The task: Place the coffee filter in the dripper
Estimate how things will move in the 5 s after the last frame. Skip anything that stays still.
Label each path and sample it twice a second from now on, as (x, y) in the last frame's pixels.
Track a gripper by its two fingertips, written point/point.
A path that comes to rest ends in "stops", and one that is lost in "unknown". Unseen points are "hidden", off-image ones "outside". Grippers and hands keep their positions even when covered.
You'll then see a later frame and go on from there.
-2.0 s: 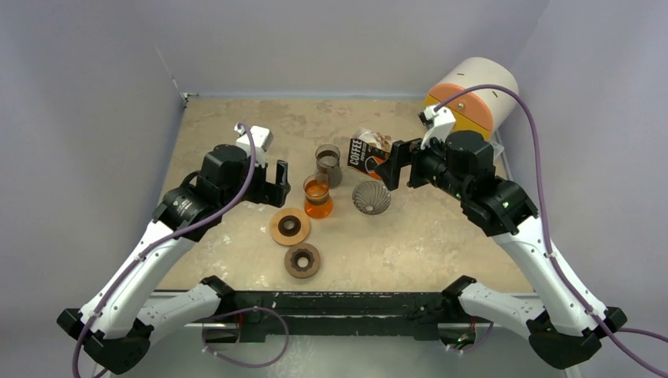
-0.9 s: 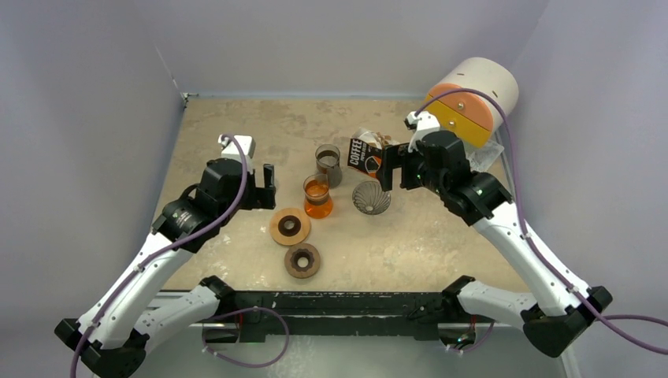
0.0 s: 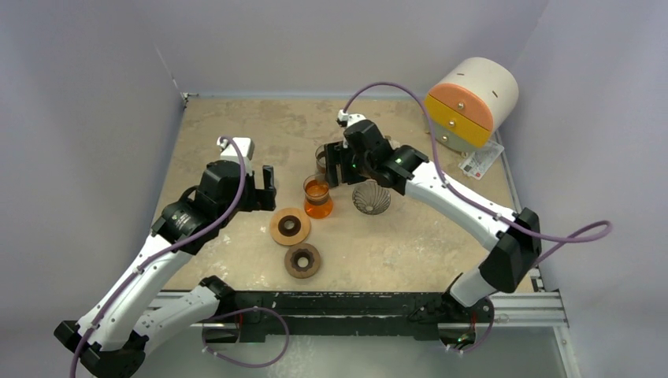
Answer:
orange glass carafe: (317, 196) (317, 196) (317, 196) (317, 197) (318, 199) (320, 203) (331, 220) (346, 242) (354, 251) (349, 254) (349, 254)
robot's right gripper: (327, 178)/(350, 172) (323, 181)/(342, 179) (323, 182)/(336, 181) (325, 187)/(332, 186) (329, 186)/(329, 186) (332, 188)/(332, 188) (345, 204)/(345, 204) (369, 232)/(369, 232) (367, 236)/(367, 236) (361, 239)/(361, 239) (360, 240)/(360, 240)

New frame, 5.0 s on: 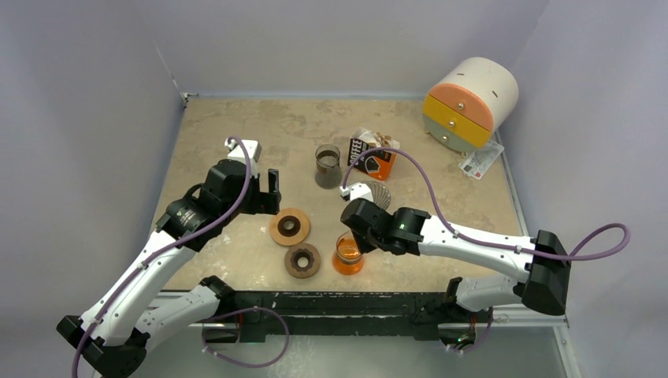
dark wooden ring: (303, 260) (303, 260) (303, 260) (303, 260) (303, 260) (303, 260) (303, 260) (303, 260) (303, 258) (308, 245) (320, 228)
robot's left gripper: (245, 192)/(280, 196) (245, 192)/(280, 196) (251, 206)/(283, 205) (265, 240)/(291, 233) (274, 259)/(297, 251) (280, 266)/(299, 259) (281, 266)/(297, 261) (285, 265)/(297, 263) (286, 264)/(295, 262) (291, 248)/(300, 247) (305, 224)/(314, 224)
robot's right gripper: (360, 240)/(360, 240) (354, 242)/(365, 237) (352, 235)/(374, 226) (371, 234)/(395, 225) (382, 237)/(406, 228) (386, 240)/(410, 232) (388, 240)/(412, 233) (388, 240)/(413, 233) (389, 241)/(414, 234) (391, 240)/(415, 233) (395, 236)/(420, 229)

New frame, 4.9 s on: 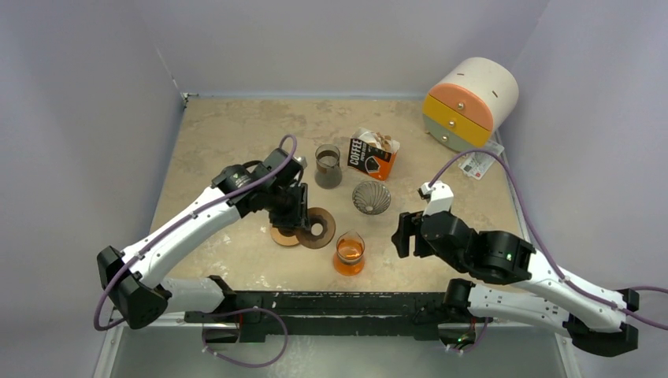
dark wooden ring: (315, 228) (333, 231) (345, 235) (348, 241) (350, 247) stops
robot's left gripper: (299, 228)/(309, 228) (326, 223)/(335, 226) (332, 229)/(341, 233) (338, 239)/(346, 243) (336, 242)/(344, 246) (336, 242)/(344, 246) (334, 240)/(346, 246) (332, 233)/(351, 242) (325, 212)/(347, 222) (293, 202)/(315, 210) (288, 202)/(310, 209)
robot's right gripper: (393, 237)/(418, 230) (405, 235)/(433, 230) (409, 234)/(437, 232) (409, 234)/(437, 233) (409, 234)/(436, 233) (408, 234)/(437, 233) (408, 234)/(437, 233) (406, 235)/(436, 234) (389, 243)/(407, 238) (378, 256)/(378, 256) (369, 263)/(369, 263)

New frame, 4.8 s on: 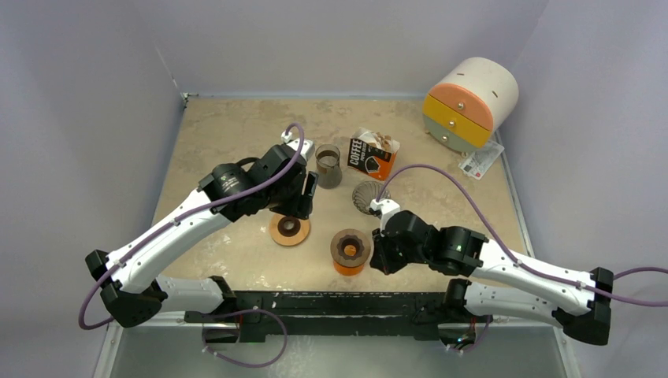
robot's left gripper: (288, 202)/(310, 209) (289, 201)/(311, 208) (289, 203)/(311, 210) (287, 205)/(310, 211) (294, 209)/(307, 213) (311, 234)/(312, 234) (324, 253)/(325, 254) (329, 253)/(330, 254) (322, 250)/(324, 250) (302, 224)/(316, 228) (279, 202)/(304, 209)
robot's right gripper: (371, 263)/(371, 263) (368, 262)/(368, 262) (373, 257)/(373, 257) (369, 256)/(369, 256) (373, 256)/(373, 256) (382, 251)/(382, 251) (383, 250)/(383, 250) (384, 249)/(384, 249) (387, 249)/(387, 249) (390, 241)/(394, 240) (387, 220)/(409, 214)

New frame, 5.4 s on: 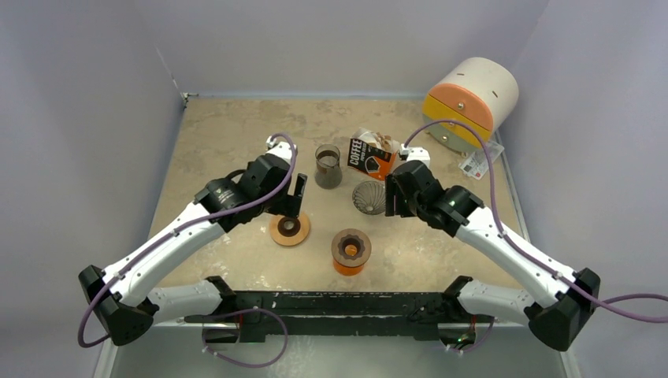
ribbed glass dripper cone: (372, 197) (372, 197) (371, 197) (371, 197) (371, 196) (373, 193) (373, 186) (365, 186) (352, 198) (346, 200) (343, 205)
robot's left gripper: (266, 195)/(297, 203) (262, 195)/(293, 204) (261, 195)/(293, 204) (261, 195)/(293, 203) (261, 195)/(293, 203) (262, 195)/(293, 204) (282, 184)/(314, 193) (306, 192)/(332, 195) (317, 197)/(334, 198) (324, 201)/(331, 201) (327, 202)/(329, 202)
robot's right gripper: (388, 204)/(410, 202) (386, 198)/(403, 200) (385, 197)/(397, 201) (384, 198)/(389, 200) (385, 199)/(385, 199) (389, 198)/(389, 198) (395, 184)/(395, 184) (376, 189)/(376, 189) (368, 197)/(368, 197) (363, 199)/(363, 199) (361, 201)/(361, 201)

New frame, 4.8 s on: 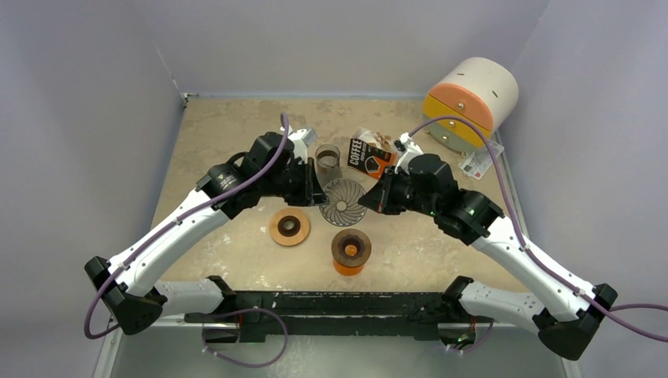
ribbed glass dripper cone: (342, 202) (343, 209) (350, 220) (355, 233) (354, 235) stops
robot's left gripper: (327, 201)/(329, 201) (328, 207)/(329, 207) (333, 221)/(334, 220) (337, 235)/(338, 235) (335, 237)/(337, 237) (334, 240)/(335, 240) (334, 243)/(336, 242) (335, 243)/(336, 243) (335, 243)/(336, 243) (333, 244)/(337, 243) (329, 242)/(337, 242)
robot's right gripper: (361, 200)/(361, 200) (362, 205)/(362, 205) (369, 216)/(369, 216) (373, 230)/(373, 230) (372, 232)/(372, 232) (371, 236)/(371, 236) stops

